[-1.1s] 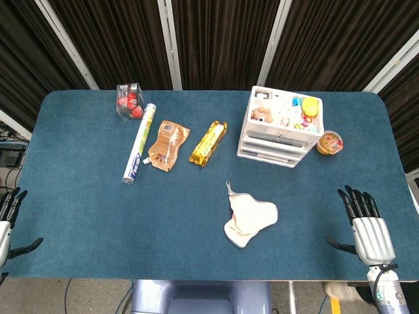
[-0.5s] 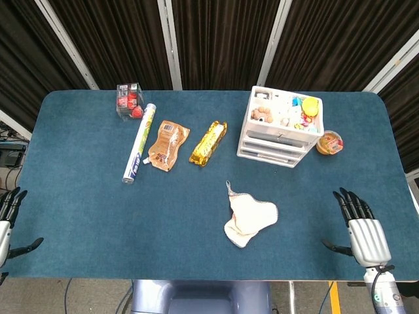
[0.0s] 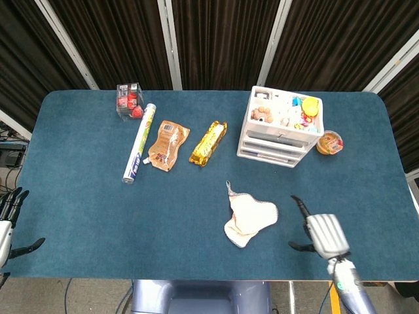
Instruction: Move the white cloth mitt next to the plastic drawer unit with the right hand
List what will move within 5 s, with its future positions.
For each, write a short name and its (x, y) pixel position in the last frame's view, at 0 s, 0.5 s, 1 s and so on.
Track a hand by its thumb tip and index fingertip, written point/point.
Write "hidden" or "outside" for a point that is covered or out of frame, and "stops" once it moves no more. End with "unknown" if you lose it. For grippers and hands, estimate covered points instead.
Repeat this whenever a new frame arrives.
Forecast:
white cloth mitt: (249, 217) (249, 217) (249, 217) (248, 218) (250, 198) (277, 167) (296, 159) (301, 164) (302, 164) (301, 165) (295, 167)
right robot hand: (289, 243)/(292, 196) (252, 244)/(251, 200) (238, 235)/(240, 195) (236, 224)/(238, 204) (242, 202)/(246, 184) (268, 171)/(276, 154) (287, 163)/(297, 147) (292, 167)/(302, 152) (292, 168)/(303, 152) (291, 169)/(301, 153) (284, 173)/(296, 155)

